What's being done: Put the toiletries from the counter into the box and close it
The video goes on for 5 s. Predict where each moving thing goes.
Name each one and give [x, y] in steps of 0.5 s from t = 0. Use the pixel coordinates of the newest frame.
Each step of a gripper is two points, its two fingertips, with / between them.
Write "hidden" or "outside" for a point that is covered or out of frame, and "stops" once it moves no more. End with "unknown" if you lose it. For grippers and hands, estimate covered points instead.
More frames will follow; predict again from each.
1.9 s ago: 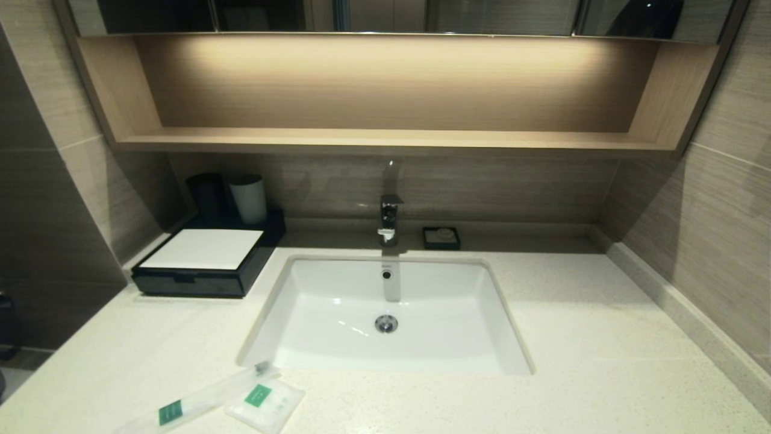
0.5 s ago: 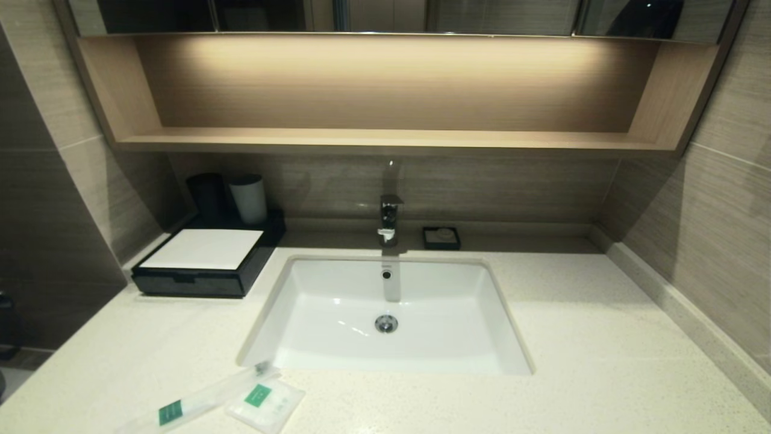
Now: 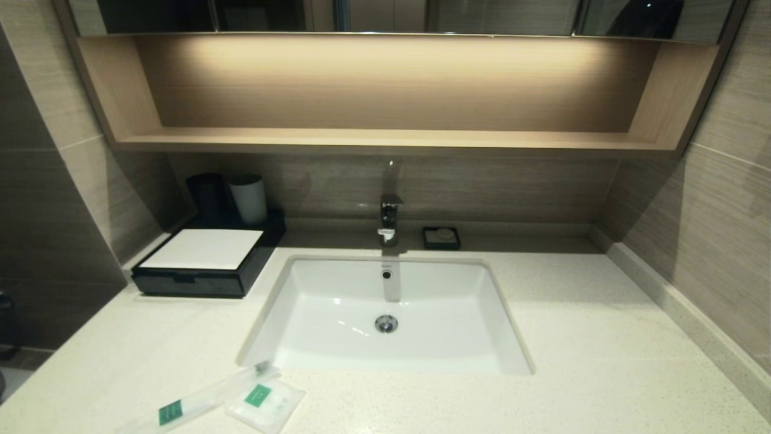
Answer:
robot's left gripper: outside outside outside outside [26, 284]/[28, 284] [96, 230]/[98, 230] [137, 241]/[139, 241] [156, 239]/[157, 239] [158, 250]/[159, 250] [164, 258]/[165, 258] [173, 263]/[175, 263]

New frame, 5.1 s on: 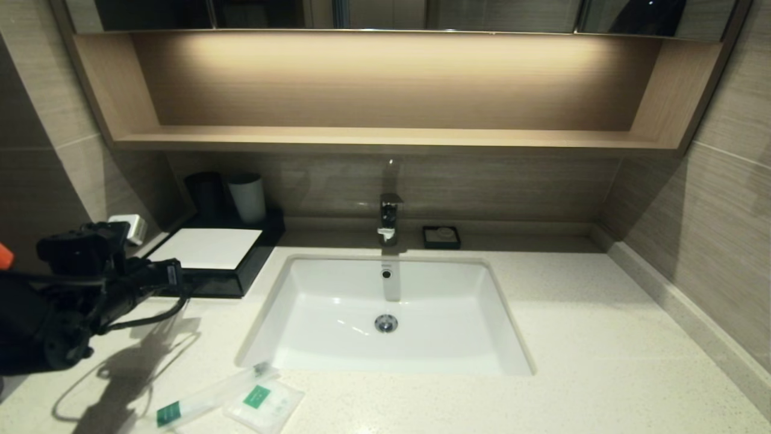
robot's left gripper: [173, 264]/[174, 264] [166, 270]/[168, 270] [169, 271]/[171, 271] [171, 282]/[172, 282] [171, 283]/[172, 283] [173, 284]/[174, 284] [175, 284]/[177, 284] stops

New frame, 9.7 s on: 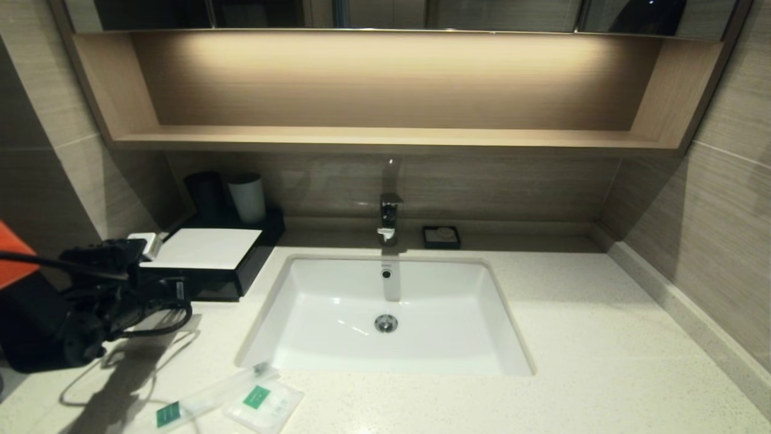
black box drawer: [199, 268] [194, 273] [190, 279] [187, 282] stops
robot's left gripper: [183, 284]/[184, 284] [180, 293]/[181, 293] [177, 298]/[178, 298] [173, 300]/[174, 300] [166, 303]/[167, 303] [162, 287]/[164, 287] [164, 285]/[166, 285] [166, 284]/[168, 284] [169, 287]/[170, 287] [171, 292]/[173, 291] [175, 297]/[177, 296]

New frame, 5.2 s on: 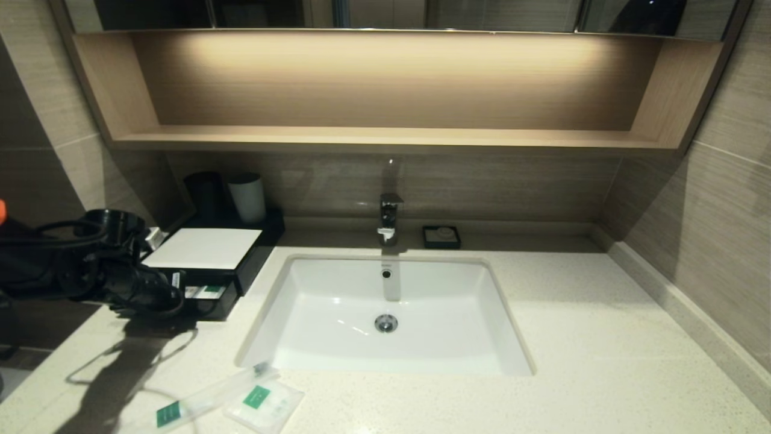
black box drawer: [186, 285] [184, 286] [180, 291] [177, 295] [174, 298] [172, 301] [170, 303] stops
robot's left gripper: [175, 297]/[177, 297] [172, 302]/[174, 301] [169, 309]/[170, 308] [167, 313]/[169, 313] [164, 317]/[166, 317] [161, 320]/[163, 320] [159, 325]/[160, 325] [157, 325]/[159, 325] [155, 327]/[156, 327] [154, 326]/[155, 326] [151, 300]/[153, 299]

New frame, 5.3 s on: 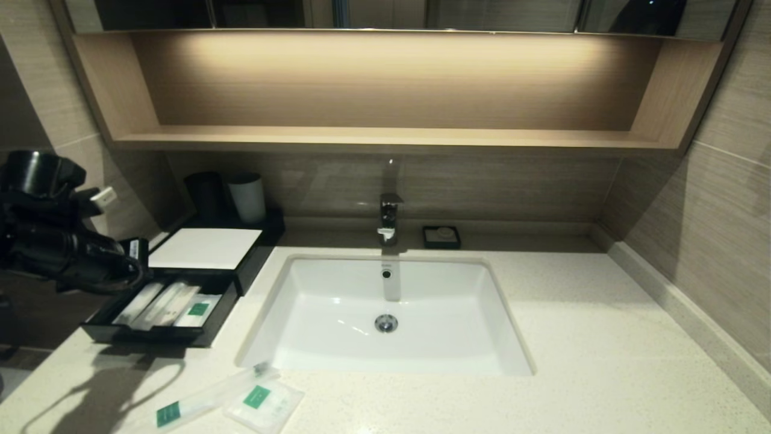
robot's left gripper: [148, 277]/[150, 276] [171, 280]/[173, 280] [188, 310]/[189, 310] [196, 338]/[197, 339] [179, 361]/[180, 362] [155, 369]/[156, 370] [160, 380]/[161, 381] [164, 380]/[165, 381] [144, 373]/[160, 401] [139, 375]/[155, 424] [142, 379]/outside

